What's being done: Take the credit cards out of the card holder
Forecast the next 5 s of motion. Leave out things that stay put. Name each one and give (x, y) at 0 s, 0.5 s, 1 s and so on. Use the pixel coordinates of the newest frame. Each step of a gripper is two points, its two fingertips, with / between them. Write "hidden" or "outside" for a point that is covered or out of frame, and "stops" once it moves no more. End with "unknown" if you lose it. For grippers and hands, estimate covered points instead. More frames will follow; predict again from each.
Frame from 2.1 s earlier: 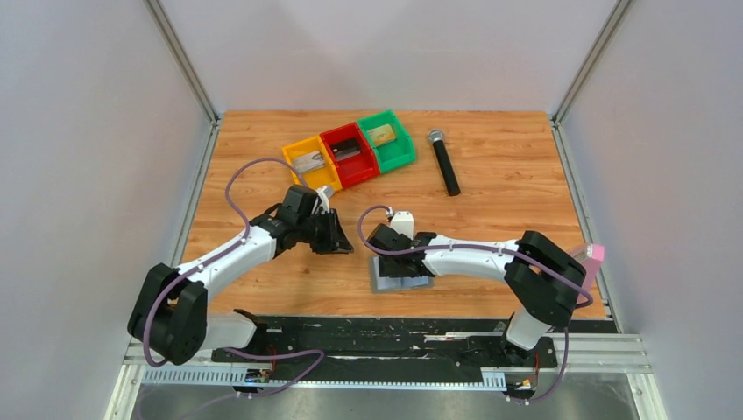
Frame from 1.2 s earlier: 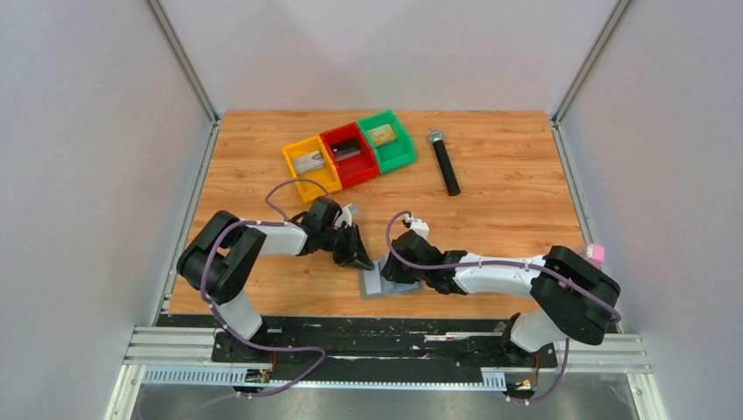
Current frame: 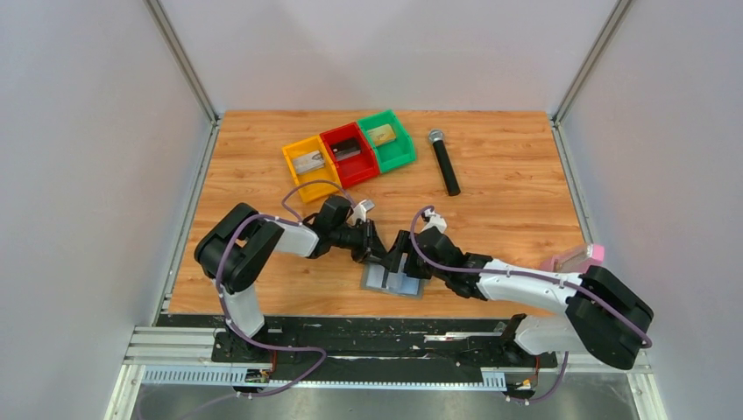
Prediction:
robot's left gripper: (393, 263)/(394, 262) (401, 269)/(402, 268) (405, 266)/(406, 266) (408, 267)/(412, 264) (386, 251)/(388, 250) (370, 261)/(373, 260) (367, 271)/(368, 271) stops
robot's right gripper: (382, 261)/(403, 265) (399, 254)/(423, 260) (401, 248)/(421, 253) (395, 249)/(413, 253) (389, 255)/(395, 256) (386, 267)/(392, 269) (387, 273)/(393, 274) (386, 271)/(391, 273) (393, 271)/(394, 272) (399, 267)/(400, 268) (393, 266)/(397, 268)

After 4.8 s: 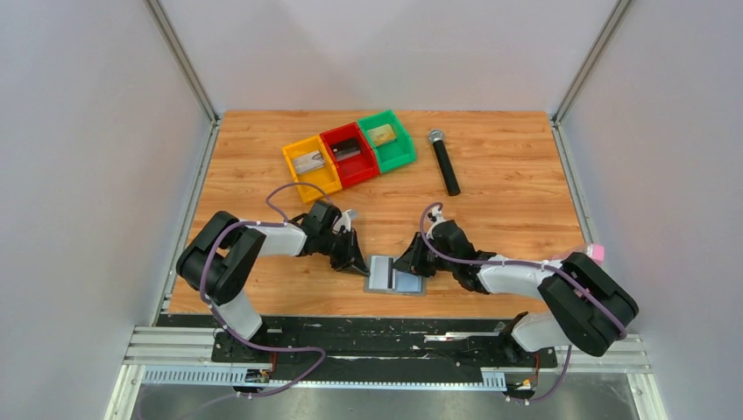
white credit card: (384, 273) (384, 273) (383, 274) (386, 275) (387, 276) (385, 275) (394, 273) (404, 259) (399, 241) (392, 236) (385, 236)
robot's left gripper: (369, 274)/(369, 274) (369, 274)/(369, 274) (369, 274)/(369, 274) (369, 274)/(369, 274) (369, 274)/(369, 274) (369, 274)/(369, 274) (369, 274)/(369, 274) (368, 269)/(374, 266) (373, 233)/(384, 225) stops
robot's right gripper: (393, 265)/(397, 266) (391, 265)/(397, 267) (391, 266)/(392, 266) (395, 266)/(396, 266) (394, 267)/(395, 268) (393, 269)/(394, 269) (401, 266)/(402, 266) (412, 251)/(413, 251) (403, 240)/(404, 239) (395, 241)/(396, 240) (385, 247)/(386, 245)

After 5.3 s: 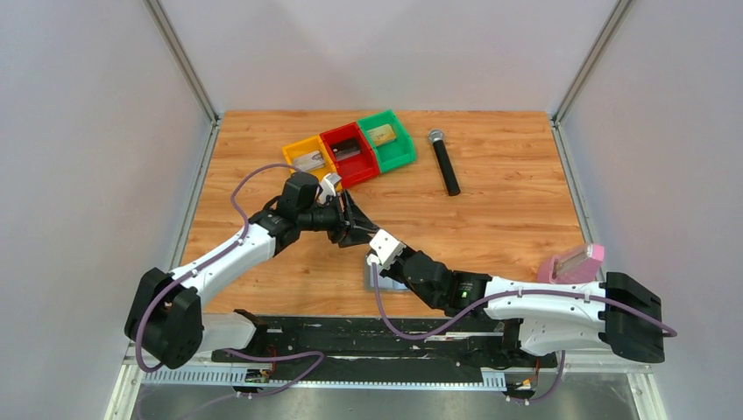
white credit card: (381, 237) (384, 237) (386, 239) (386, 246) (385, 257) (384, 262) (383, 244) (382, 226) (382, 198) (378, 189) (376, 186)
robot's left gripper: (373, 239)/(380, 230) (374, 239)/(376, 237) (375, 237)/(375, 237) (374, 239)/(374, 239) (372, 254)/(372, 254) (372, 257)/(372, 257) (363, 241)/(370, 241) (348, 220)/(358, 218) (341, 208)/(352, 202) (343, 207)/(351, 200) (346, 196)/(350, 192)
robot's right gripper: (385, 247)/(386, 246) (383, 247)/(383, 246) (393, 237)/(404, 228) (397, 240)/(409, 233) (379, 239)/(385, 229) (374, 253)/(375, 247) (374, 245)/(374, 244) (380, 206)/(381, 206) (389, 181)/(389, 181) (387, 173)/(387, 174) (391, 173)/(391, 174)

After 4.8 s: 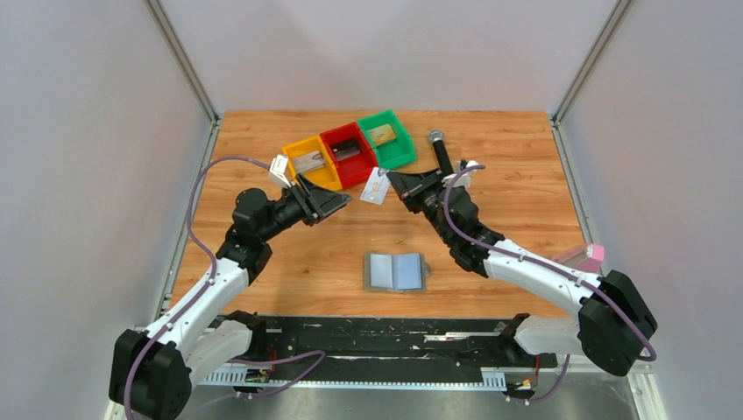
white credit card: (376, 186) (375, 188) (373, 192) (377, 204) (376, 220) (375, 220) (376, 206) (375, 197) (375, 194) (364, 187) (322, 162)
robot's left gripper: (344, 200)/(349, 195) (355, 196)/(357, 191) (364, 196)/(364, 196) (368, 207)/(368, 207) (367, 220)/(367, 220) (363, 222)/(365, 220) (358, 214)/(362, 211) (361, 206)/(361, 206) (361, 201)/(361, 201) (354, 195)/(354, 195) (307, 164)/(307, 164)
robot's right gripper: (390, 173)/(390, 174) (390, 175)/(390, 176) (383, 179)/(383, 181) (394, 195)/(403, 199) (387, 206)/(390, 203) (385, 207)/(386, 207) (388, 194)/(388, 195) (390, 190)/(390, 190) (391, 191)/(392, 194) (394, 202)/(406, 207) (397, 214)/(412, 217)

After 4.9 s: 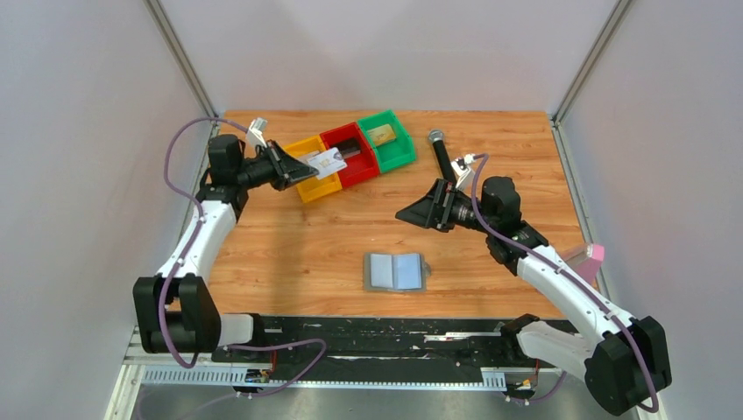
white credit card: (326, 162) (303, 159) stops
robot's left gripper: (316, 170)/(316, 170) (295, 162)/(295, 162) (295, 160)/(295, 160) (296, 160)/(296, 160) (297, 159)/(297, 159) (299, 157)/(300, 156) (295, 152)/(299, 148) (291, 148)/(296, 143) (303, 158)/(324, 150) (302, 189)/(324, 189) (300, 211)/(322, 211)
robot's right gripper: (397, 213)/(411, 216) (396, 215)/(411, 218) (395, 214)/(411, 217) (394, 212)/(410, 215) (393, 208)/(410, 212) (393, 208)/(410, 212) (393, 207)/(410, 212) (394, 204)/(414, 209) (415, 198)/(443, 200) (429, 194)/(457, 196) (431, 200)/(459, 203)

